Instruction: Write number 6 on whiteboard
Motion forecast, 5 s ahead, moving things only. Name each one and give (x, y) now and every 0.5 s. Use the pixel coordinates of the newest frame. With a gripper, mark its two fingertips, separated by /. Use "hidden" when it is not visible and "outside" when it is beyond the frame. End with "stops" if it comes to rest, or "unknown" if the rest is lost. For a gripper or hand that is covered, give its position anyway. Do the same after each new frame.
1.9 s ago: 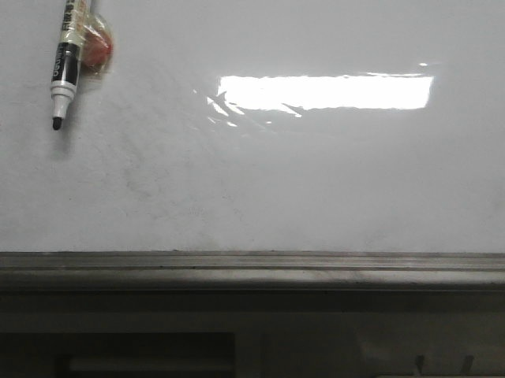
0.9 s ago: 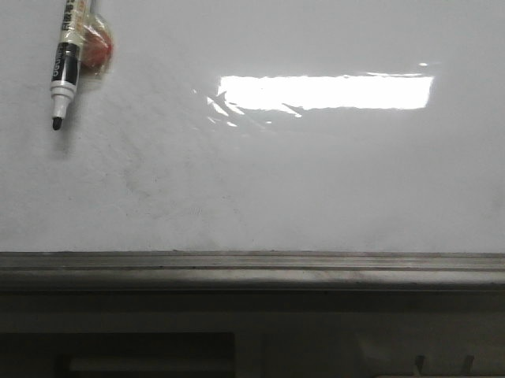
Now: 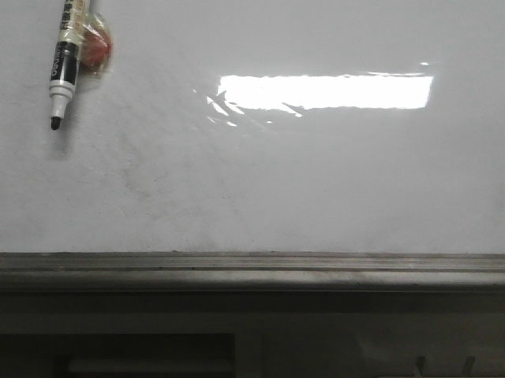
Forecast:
black whiteboard marker with taped red magnet: (77, 52) (77, 52) (77, 52) (77, 52) (80, 49) (85, 48) (129, 77) (141, 73) (142, 72) hidden hidden
left gripper: outside outside outside (89, 50)/(41, 77) (99, 67)/(79, 73) (91, 71)/(75, 69) (114, 129)/(103, 113) (127, 125)/(115, 107) (131, 121)/(117, 103) outside outside
right gripper: outside outside outside outside outside outside outside (218, 23)/(197, 0) (201, 21)/(181, 0) outside outside

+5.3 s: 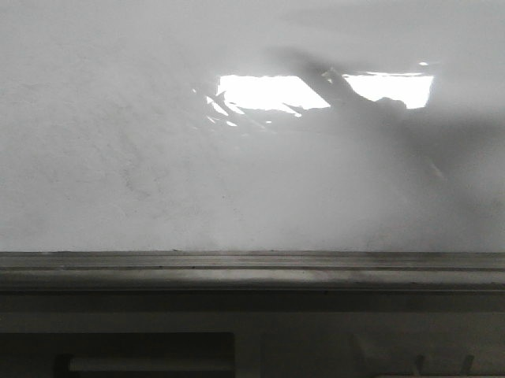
black whiteboard marker with taped red magnet: hidden hidden (303, 25) (276, 43) (229, 51) (214, 45) (211, 45) (138, 42) (53, 43) (76, 56) (75, 56)
left gripper: outside outside outside outside outside (213, 47)/(191, 56) (221, 66)/(192, 65) (153, 52)/(129, 58) (73, 46)/(54, 57) (102, 74)/(72, 83) outside

